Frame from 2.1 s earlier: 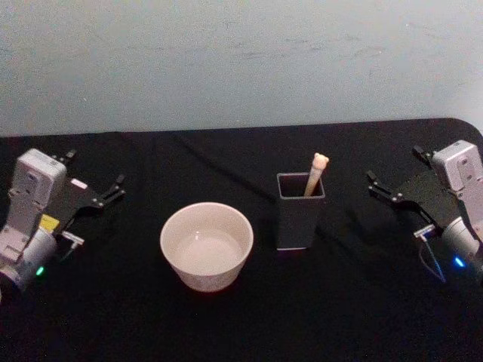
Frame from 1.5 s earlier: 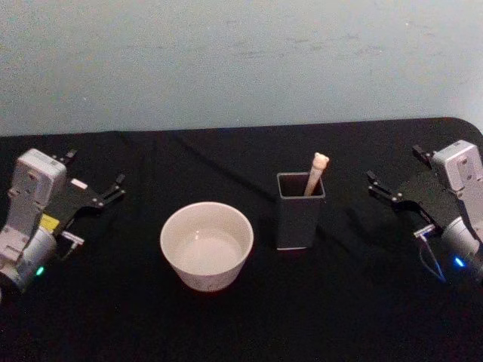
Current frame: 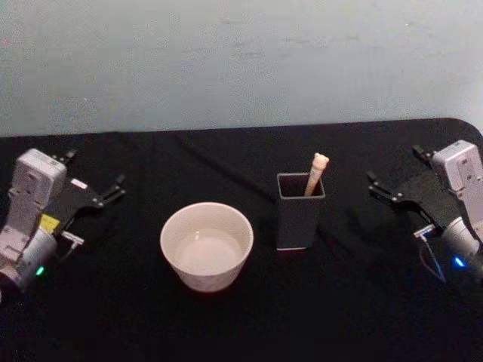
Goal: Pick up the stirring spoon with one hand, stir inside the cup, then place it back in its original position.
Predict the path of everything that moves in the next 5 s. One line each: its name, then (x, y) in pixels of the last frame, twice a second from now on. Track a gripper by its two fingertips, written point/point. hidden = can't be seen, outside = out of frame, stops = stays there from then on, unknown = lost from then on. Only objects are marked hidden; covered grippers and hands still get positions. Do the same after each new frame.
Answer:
metal spoon with bear-shaped handle: (307, 196) (307, 196) (307, 196) (307, 196) (307, 196) (307, 196) (307, 196) (307, 196) (305, 195) (301, 189) (283, 165)
robot's right gripper: (373, 175)/(416, 151) (373, 175)/(416, 151) (360, 176)/(402, 151) (334, 182)/(368, 158) (304, 175)/(335, 152) (289, 173)/(319, 150) (290, 172)/(319, 150) (296, 167)/(313, 154) (303, 163)/(309, 158) (301, 154)/(308, 149) (314, 101)/(322, 94)

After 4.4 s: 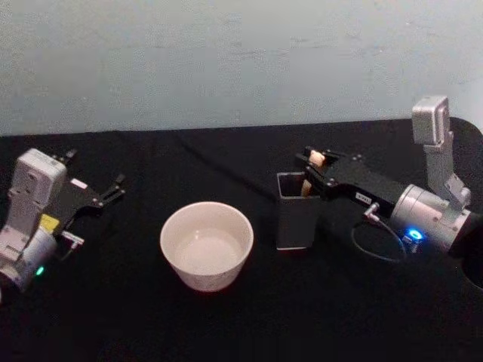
metal spoon with bear-shaped handle: (304, 194) (287, 170) (269, 146) (242, 151) (212, 189) (209, 204) (218, 205) (219, 222) (204, 228) (201, 211) (215, 206)
robot's right gripper: (301, 160)/(308, 154) (310, 114)/(317, 107) (296, 83)/(304, 76) (233, 112)/(240, 104) (200, 161)/(206, 151) (191, 180)/(196, 170) (199, 179)/(205, 170) (214, 194)/(219, 185) (185, 209)/(190, 199) (189, 182)/(195, 173) (205, 176)/(211, 167)

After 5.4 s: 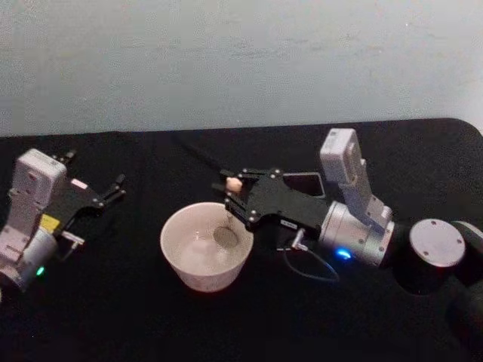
metal spoon with bear-shaped handle: (229, 213) (204, 226) (199, 219) (209, 208) (224, 214) (215, 238) (195, 223) (206, 208) (211, 205) (218, 221) (219, 227)
robot's right gripper: (217, 186)/(223, 177) (191, 209)/(196, 199) (184, 189)/(190, 180) (196, 180)/(202, 171) (219, 182)/(225, 173) (203, 213)/(208, 203) (183, 196)/(189, 186) (195, 180)/(201, 171) (200, 177)/(207, 168) (221, 184)/(227, 175) (196, 212)/(202, 202)

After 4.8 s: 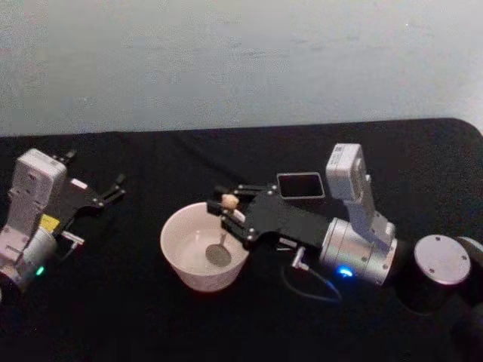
metal spoon with bear-shaped handle: (223, 231) (214, 220) (208, 212) (214, 205) (230, 181) (267, 164) (304, 147) (303, 168) (302, 190) (301, 201) (302, 202)
robot's right gripper: (211, 204)/(217, 194) (184, 201)/(190, 191) (198, 180)/(205, 172) (202, 181)/(208, 172) (219, 143)/(226, 134) (271, 100)/(279, 91) (300, 113)/(309, 104) (304, 134)/(312, 126) (296, 157)/(304, 151) (297, 167)/(306, 162) (297, 168)/(306, 163)

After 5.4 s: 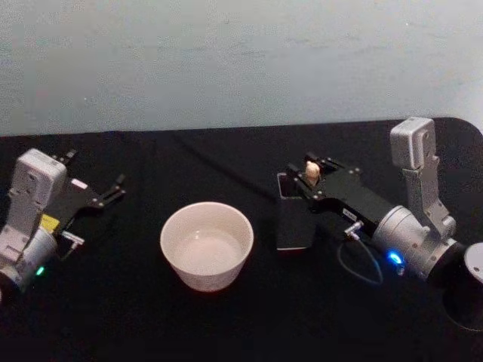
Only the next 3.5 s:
robot's right gripper: (293, 169)/(308, 160) (284, 174)/(316, 154) (284, 155)/(323, 132) (347, 118)/(394, 104) (333, 173)/(375, 158) stops

